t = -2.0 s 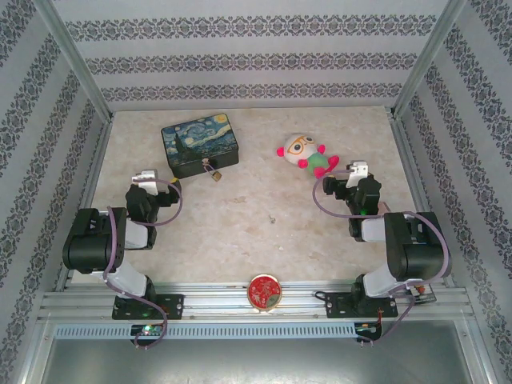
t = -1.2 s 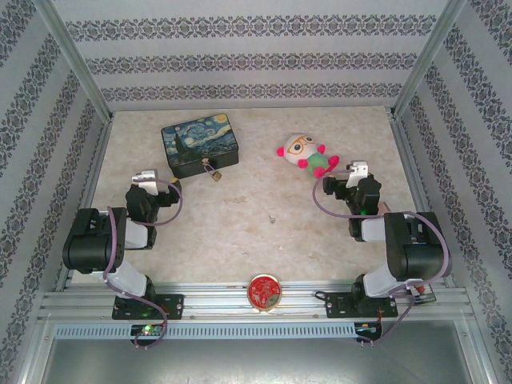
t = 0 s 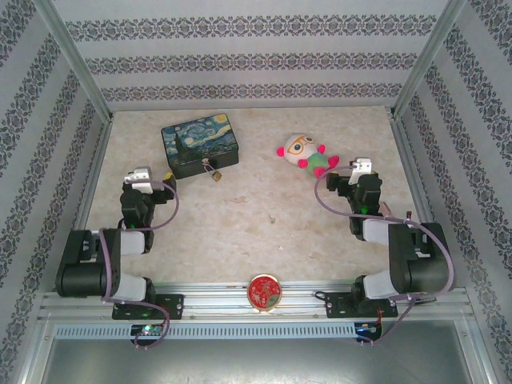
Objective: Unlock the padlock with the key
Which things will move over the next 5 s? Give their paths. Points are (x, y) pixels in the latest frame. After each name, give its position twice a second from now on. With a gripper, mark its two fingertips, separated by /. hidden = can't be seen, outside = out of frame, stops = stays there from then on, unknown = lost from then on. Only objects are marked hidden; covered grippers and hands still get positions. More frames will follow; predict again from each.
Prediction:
robot's left gripper: (140, 176)/(168, 174) (129, 178)/(158, 172) (169, 191)/(195, 189) (173, 197)/(198, 193) (169, 195)/(194, 189) (167, 195)/(193, 189) (167, 196)/(192, 190) (166, 196)/(192, 190) stops
robot's right gripper: (334, 170)/(362, 171) (327, 162)/(357, 163) (285, 196)/(307, 190) (273, 216)/(283, 213) (269, 214)/(278, 211) (271, 217)/(279, 215) (271, 218)/(280, 216) (271, 220)/(280, 217) (277, 225)/(285, 222) (281, 223)/(282, 223) (281, 215)/(281, 215)

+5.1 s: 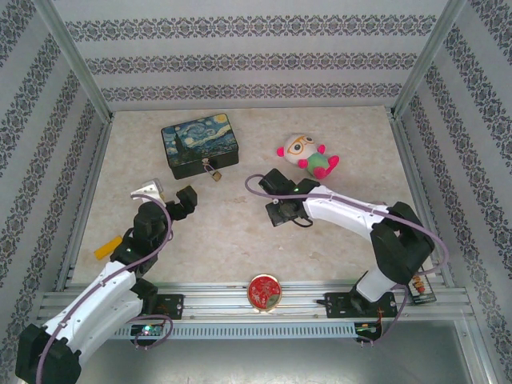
robot's left gripper: (164, 195)/(189, 187) (184, 187)/(207, 181) (219, 194)/(233, 191) (240, 194)/(249, 193) (242, 193)/(249, 193) (244, 191)/(249, 191) (248, 190)/(248, 190) (243, 183)/(243, 183) (239, 187)/(239, 187) (247, 187)/(247, 187) (247, 184)/(247, 184)
robot's right gripper: (280, 213)/(281, 213) (269, 203)/(269, 203) (260, 199)/(260, 199) (256, 198)/(256, 198) (254, 198)/(254, 197) (252, 197)/(252, 197) (252, 198)/(252, 197) (253, 202)/(261, 199) (261, 190)/(267, 189) (247, 191)/(250, 189) (247, 190)/(249, 187)

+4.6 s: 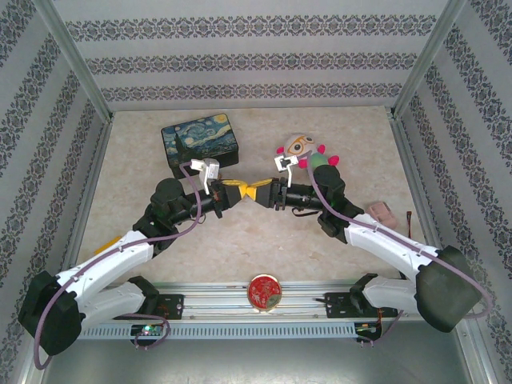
small silver key: hidden hidden hidden (250, 187) (254, 184) (265, 185) (274, 188) (279, 188) stops
robot's left gripper: (247, 186)/(247, 186) (247, 184)/(247, 184) (246, 182)/(246, 182) (247, 180)/(247, 180) (240, 175)/(246, 180) (210, 174)/(229, 172) (201, 181)/(228, 175) (205, 174)/(230, 169) (197, 177)/(217, 169) (201, 180)/(215, 174) (206, 174)/(216, 171)
robot's right gripper: (247, 191)/(249, 188) (247, 189)/(249, 187) (248, 191)/(249, 189) (248, 191)/(249, 190) (254, 189)/(254, 189) (269, 190)/(269, 190) (277, 194)/(277, 194) (282, 195)/(282, 195) stops

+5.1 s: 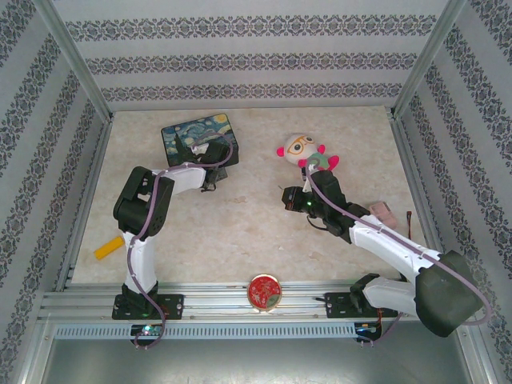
small silver key: (281, 188) (280, 189) (282, 206) (280, 215) (278, 215) (278, 212) (278, 210) (279, 210) (277, 213) (273, 218) (270, 219)
Starry Night tin box: (200, 146) (203, 150) (215, 169) (221, 177) (222, 178) (222, 178) (222, 178) (222, 178) (223, 178) (227, 178) (228, 178)
robot's left gripper: (207, 174)/(215, 171) (213, 180)/(219, 178) (231, 205)/(237, 203) (234, 213)/(244, 210) (227, 214)/(239, 210) (226, 214)/(241, 210) (227, 214)/(239, 211) (228, 215)/(238, 213) (235, 215)/(242, 213) (246, 214)/(252, 211) (254, 213)/(259, 209)
robot's right gripper: (283, 194)/(283, 194) (282, 194)/(283, 194) (287, 210)/(288, 210) (282, 220)/(282, 220) (279, 222)/(279, 222) (280, 217)/(280, 217) (281, 215)/(281, 215) (282, 214)/(282, 214) (280, 215)/(280, 215) (273, 224)/(273, 224) (273, 226)/(273, 226)

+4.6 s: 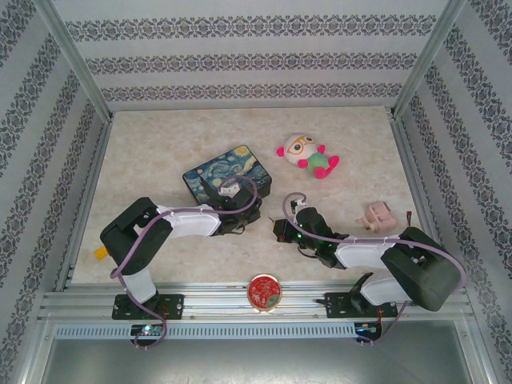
robot's left gripper: (248, 214)/(254, 211) (255, 212)/(260, 209) (256, 209)/(261, 206) (257, 209)/(262, 206) (258, 208)/(262, 205) (259, 207)/(263, 204) stops

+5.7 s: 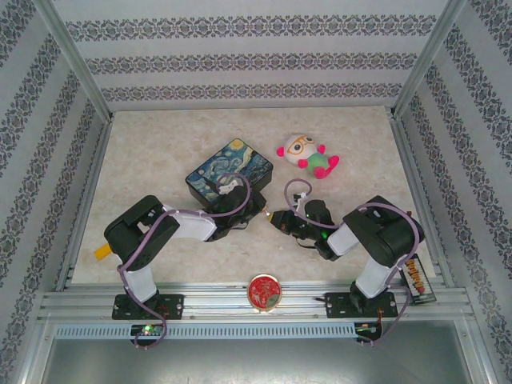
small silver key: (267, 213) (270, 207) (269, 208) (264, 214) (263, 215) (268, 214) (273, 212) (275, 212) (274, 211) (276, 210) (284, 211)
brass padlock: (262, 206) (263, 203) hidden hidden hidden hidden hidden (246, 202) hidden hidden hidden
robot's left gripper: (259, 203)/(263, 200) (261, 203)/(264, 200) (261, 205)/(268, 198) (258, 206)/(266, 199) (259, 208)/(263, 204) (255, 210)/(261, 205) (235, 213)/(248, 208) (222, 206)/(239, 199) (229, 210)/(245, 203) (230, 207)/(248, 199) (230, 203)/(246, 197)
robot's right gripper: (269, 217)/(269, 217) (270, 212)/(270, 212) (270, 213)/(270, 213) (264, 220)/(264, 220) (262, 219)/(262, 219) (265, 219)/(265, 220) (277, 216)/(277, 216) (276, 217)/(276, 218) (276, 220)/(276, 220) (277, 214)/(278, 214) (286, 217)/(287, 217)

